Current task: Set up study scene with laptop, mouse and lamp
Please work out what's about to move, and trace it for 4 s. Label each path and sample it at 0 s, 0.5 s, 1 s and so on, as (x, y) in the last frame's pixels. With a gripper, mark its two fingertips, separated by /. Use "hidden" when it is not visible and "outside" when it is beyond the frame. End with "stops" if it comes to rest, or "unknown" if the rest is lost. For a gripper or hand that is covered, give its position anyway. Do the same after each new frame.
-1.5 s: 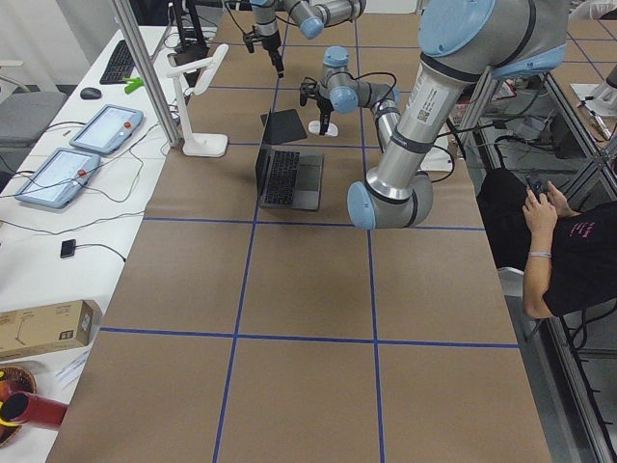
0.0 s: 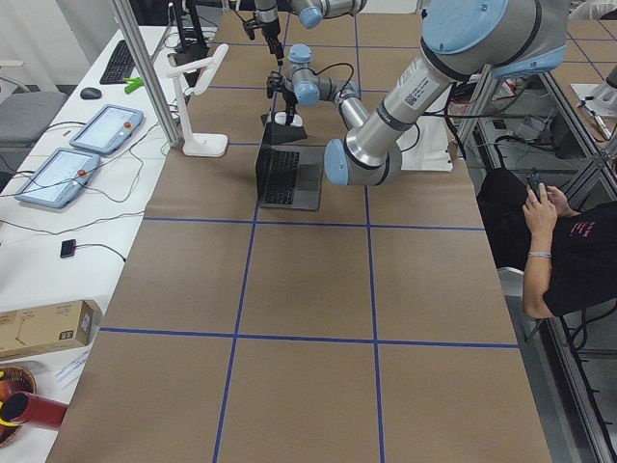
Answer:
robot's left gripper: (288, 125)/(289, 115) (286, 123)/(286, 113) (283, 123)/(283, 112) (283, 124)/(283, 108) (299, 132)/(300, 116) (307, 144)/(313, 128) (284, 183)/(295, 165) (245, 259)/(260, 234) (236, 318)/(251, 288)
robot's right gripper: (281, 65)/(273, 54) (280, 58)/(272, 47) (280, 56)/(272, 45) (279, 55)/(271, 44) (282, 47)/(274, 36) (279, 30)/(274, 19) (285, 11)/(283, 0) (292, 11)/(291, 0) (301, 16)/(300, 7)

